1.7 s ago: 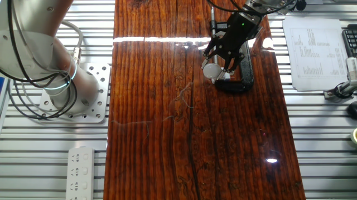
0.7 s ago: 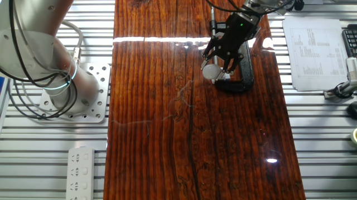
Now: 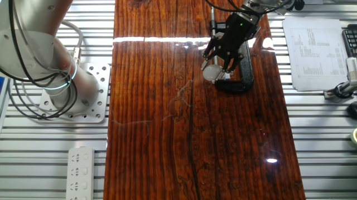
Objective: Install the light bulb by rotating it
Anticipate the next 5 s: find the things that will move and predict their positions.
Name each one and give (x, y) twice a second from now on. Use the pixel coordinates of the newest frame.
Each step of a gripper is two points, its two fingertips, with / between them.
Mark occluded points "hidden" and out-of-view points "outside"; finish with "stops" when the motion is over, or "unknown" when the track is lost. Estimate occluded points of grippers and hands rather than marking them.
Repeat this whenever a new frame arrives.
white light bulb: (213, 73) (212, 73) (212, 74) (212, 74) (212, 74) (213, 74) (213, 73) (212, 73) (211, 75) (211, 83) (211, 90)

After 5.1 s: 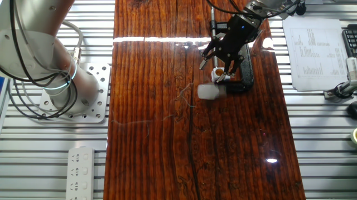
white light bulb: (211, 92) (211, 107) (214, 119) (220, 127) stops
gripper: (203, 70)/(217, 81) (203, 70)/(218, 81) (202, 72)/(216, 84) (197, 76)/(209, 90) (196, 77)/(208, 91) (199, 70)/(215, 89) (200, 67)/(213, 90) (199, 72)/(211, 100) (198, 72)/(212, 100) (201, 77)/(215, 106) (204, 95)/(221, 123)

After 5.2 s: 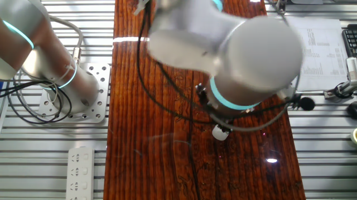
gripper: (202, 98)/(221, 126) (203, 103)/(219, 125) (211, 110)/(224, 134) (212, 117)/(227, 140) (211, 120)/(229, 141) (216, 126)/(234, 147) (220, 130)/(239, 148) (221, 130)/(241, 147) (222, 128)/(240, 145) (221, 126)/(238, 144) (218, 126)/(235, 144)

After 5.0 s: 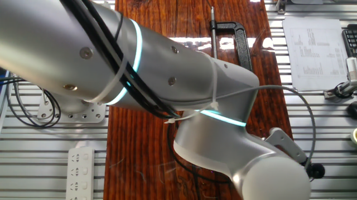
gripper: (218, 126)/(235, 144) (215, 124)/(233, 141) (212, 125)/(231, 141) (209, 127)/(229, 142) (210, 127)/(229, 142) (211, 125)/(231, 140) stops

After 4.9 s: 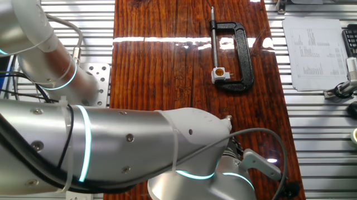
white light bulb: (222, 128) (222, 128) (223, 128) hidden hidden hidden hidden hidden (234, 108) hidden hidden
gripper: (212, 127)/(232, 140) (214, 128)/(229, 137) (215, 128)/(229, 137) (217, 128)/(228, 136) (218, 126)/(229, 134) (219, 126)/(230, 134) (218, 126)/(229, 134) (218, 126)/(229, 134) (226, 114)/(237, 122) (230, 106)/(241, 116) (230, 111)/(241, 120)

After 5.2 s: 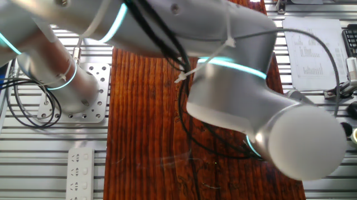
white light bulb: hidden hidden (240, 94) (240, 91) (241, 86) (244, 76) (243, 70) (238, 67) (234, 64) (230, 62) (227, 61)
gripper: (231, 111)/(242, 120) (230, 110)/(243, 118) (234, 98)/(246, 107) (236, 84)/(247, 94) (236, 84)/(247, 94) (239, 72)/(251, 81) (239, 65)/(249, 75) (235, 62)/(243, 74) (232, 58)/(237, 71) (228, 56)/(231, 69) (225, 54)/(228, 67)

